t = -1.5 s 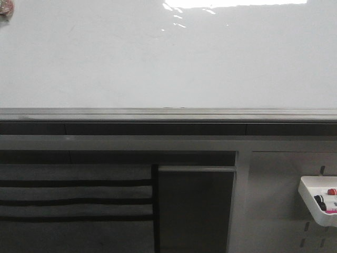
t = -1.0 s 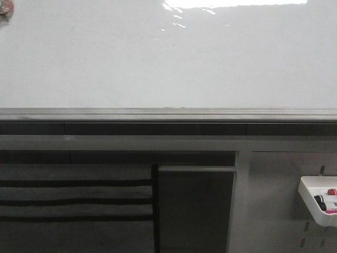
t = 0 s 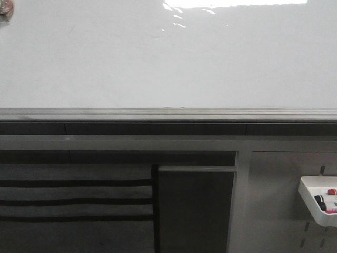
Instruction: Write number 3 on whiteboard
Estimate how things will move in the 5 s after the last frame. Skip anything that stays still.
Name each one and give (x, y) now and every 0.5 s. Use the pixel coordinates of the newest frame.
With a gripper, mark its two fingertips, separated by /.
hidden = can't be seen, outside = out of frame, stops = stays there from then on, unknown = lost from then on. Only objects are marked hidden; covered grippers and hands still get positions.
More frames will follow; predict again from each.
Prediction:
black marker with taped red magnet: (4, 9) (4, 9) (4, 9) (4, 9) (4, 9) (4, 9) (4, 9) (4, 9) hidden hidden (11, 1)
left gripper: outside outside outside outside outside outside outside (1, 23)/(0, 13) (11, 21)/(1, 12) (13, 12)/(2, 16) (8, 15)/(1, 11)

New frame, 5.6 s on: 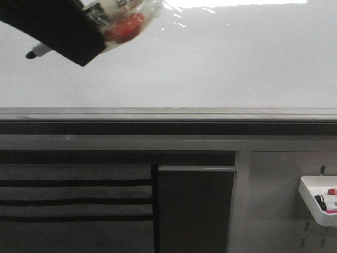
black marker with taped red magnet: (108, 15) (145, 9) (146, 9) (146, 8) (165, 20) (224, 5) (253, 9) (249, 18) (208, 25) (202, 36) (197, 51)
left gripper: (95, 56)/(84, 29) (124, 60)/(111, 34) (124, 60)/(111, 34) (124, 60)/(112, 34) (119, 53)/(129, 36) outside outside outside outside outside outside
right gripper: outside outside outside outside (213, 6)/(197, 0) outside outside (264, 9)/(279, 10) (212, 16)/(226, 19) (203, 28)/(217, 31) (198, 43)/(211, 46)

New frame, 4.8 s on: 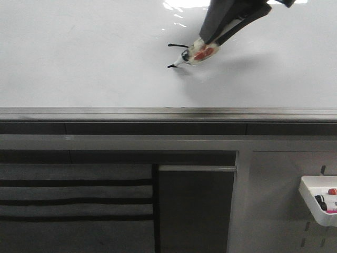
black marker with taped red magnet: (203, 48) (189, 55) hidden hidden (158, 0) (151, 1) (152, 2) (154, 2) (98, 6) (36, 12) (27, 13)
left gripper: outside outside outside outside outside (67, 41)/(64, 11) (128, 41)/(123, 13) (139, 37)/(134, 10) (88, 38)/(86, 8) (38, 38)/(33, 12) (36, 32)/(21, 23)
right gripper: (204, 40)/(217, 43) (189, 49)/(202, 51) outside outside outside outside outside outside outside outside outside

